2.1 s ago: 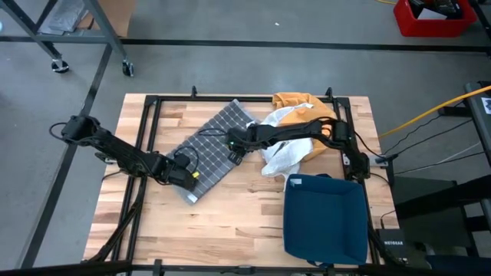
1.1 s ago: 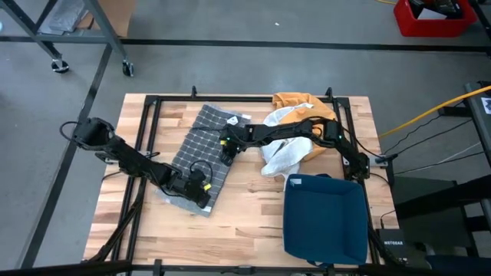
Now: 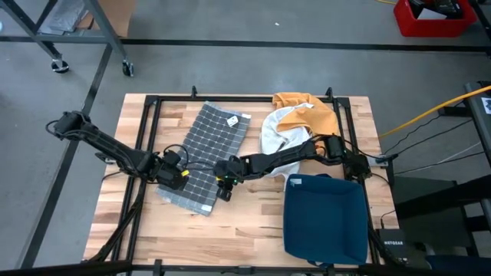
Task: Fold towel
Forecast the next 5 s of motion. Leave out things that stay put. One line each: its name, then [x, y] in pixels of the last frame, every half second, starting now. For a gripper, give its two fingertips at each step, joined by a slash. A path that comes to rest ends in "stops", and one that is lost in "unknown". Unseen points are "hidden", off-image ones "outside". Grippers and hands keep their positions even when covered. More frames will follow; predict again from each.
gray checkered towel: [205, 157] [208, 161] [211, 164] stops
robot's left gripper: [179, 173]/[179, 173] [178, 178]/[178, 178] [184, 197]/[184, 197] [194, 197]/[194, 197] [196, 195]/[196, 198] [197, 203]/[195, 211] [165, 224]/[162, 230] [167, 216]/[163, 224] [182, 203]/[178, 212] [187, 210]/[183, 218] [189, 213]/[184, 221]
robot's right gripper: [217, 185]/[219, 179] [218, 186]/[220, 180] [232, 187]/[235, 181] [236, 183]/[237, 176] [241, 193]/[242, 186] [239, 192]/[240, 186] [235, 184]/[238, 176] [241, 213]/[241, 205] stops

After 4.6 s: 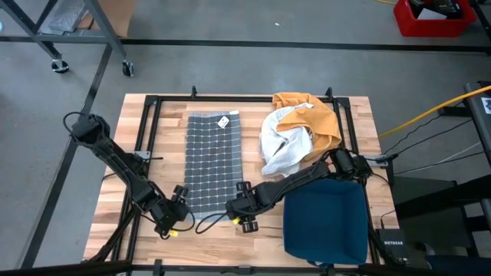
gray checkered towel: [213, 166] [213, 166] [214, 167] [215, 169] [215, 169] [216, 169] [217, 169] [218, 168] [220, 168] [221, 167] [222, 160]
robot's left gripper: [186, 212]/[183, 220] [190, 212]/[186, 220] [189, 213]/[185, 221] [195, 219]/[190, 226] [198, 219]/[193, 226] [201, 213]/[196, 221] [201, 213]/[196, 221] [200, 214]/[198, 218] [198, 215]/[198, 215] [194, 206]/[194, 206] [199, 180]/[199, 180]
robot's right gripper: [240, 215]/[238, 205] [240, 215]/[239, 206] [240, 221]/[238, 212] [238, 221]/[236, 212] [239, 222]/[237, 213] [241, 226]/[239, 217] [240, 223]/[239, 214] [238, 219]/[237, 213] [237, 221]/[237, 220] [231, 215]/[231, 215] [235, 189]/[235, 189]

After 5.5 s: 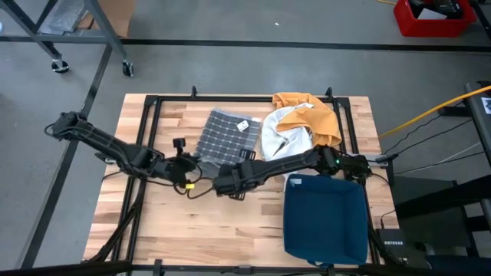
gray checkered towel: [225, 150] [228, 141] [230, 137] [227, 145] [221, 164] [222, 170] [223, 167] [223, 164] stops
robot's left gripper: [201, 158]/[201, 158] [203, 146]/[203, 146] [207, 146]/[207, 146] [204, 150]/[204, 150] [193, 187]/[193, 187] [192, 190]/[192, 190] [198, 163]/[198, 163] [200, 151]/[200, 151] [204, 144]/[204, 144] [205, 142]/[205, 142] [208, 141]/[208, 141]
robot's right gripper: [239, 171]/[239, 171] [241, 163]/[241, 163] [243, 161]/[243, 161] [241, 167]/[241, 167] [224, 201]/[224, 201] [226, 207]/[226, 207] [235, 180]/[235, 180] [242, 161]/[242, 161] [246, 152]/[246, 152] [247, 147]/[247, 147] [247, 147]/[247, 147]

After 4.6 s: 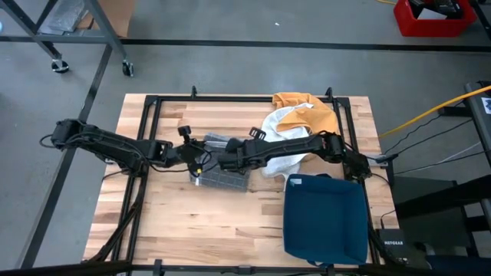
robot's left gripper: [205, 142]/[205, 142] [208, 140]/[208, 140] [208, 139]/[208, 140] [204, 132]/[207, 138] [195, 138]/[197, 144] [193, 164]/[192, 169] [192, 173]/[191, 178] [190, 184]/[187, 189] [187, 190]/[184, 196] [196, 194]/[194, 200] [211, 179]/[210, 186]
robot's right gripper: [247, 145]/[247, 145] [247, 147]/[247, 147] [247, 147]/[247, 147] [247, 146]/[250, 141] [247, 165]/[250, 159] [237, 187]/[241, 181] [237, 199]/[240, 192] [240, 193]/[242, 186] [241, 194]/[242, 187] [243, 191]/[245, 184] [245, 177]/[247, 170]

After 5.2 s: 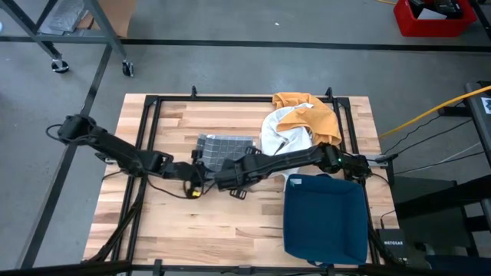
gray checkered towel: [223, 162] [223, 162] [218, 150] [212, 137] [201, 131] [192, 129] [192, 129] [192, 129] [188, 128] [183, 127] [183, 127]
robot's left gripper: [214, 173]/[213, 179] [227, 170]/[227, 171] [225, 165]/[225, 165] [216, 145]/[216, 145] [198, 137]/[198, 138] [193, 137]/[193, 137] [196, 135]/[196, 135] [208, 141]/[208, 141] [199, 152]/[199, 152] [192, 146]/[192, 146] [198, 143]/[198, 143]

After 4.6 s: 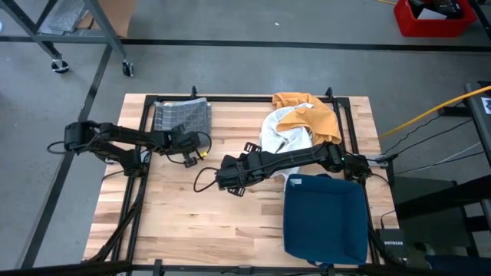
robot's left gripper: [193, 146]/[193, 146] [198, 141]/[198, 141] [195, 143]/[195, 143] [191, 147]/[191, 147] [192, 146]/[192, 146] [206, 136]/[206, 136] [214, 138]/[214, 138] [226, 132]/[226, 132] [232, 141]/[232, 141] [246, 148]/[246, 148] [250, 148]/[251, 155]
robot's right gripper: [238, 170]/[241, 163] [238, 170]/[241, 163] [232, 178]/[235, 171] [238, 161]/[241, 153] [273, 121]/[278, 112] [289, 120]/[293, 111] [302, 130]/[306, 122] [281, 150]/[284, 143] [283, 151]/[286, 145] [281, 161]/[284, 155] [281, 168]/[283, 162]

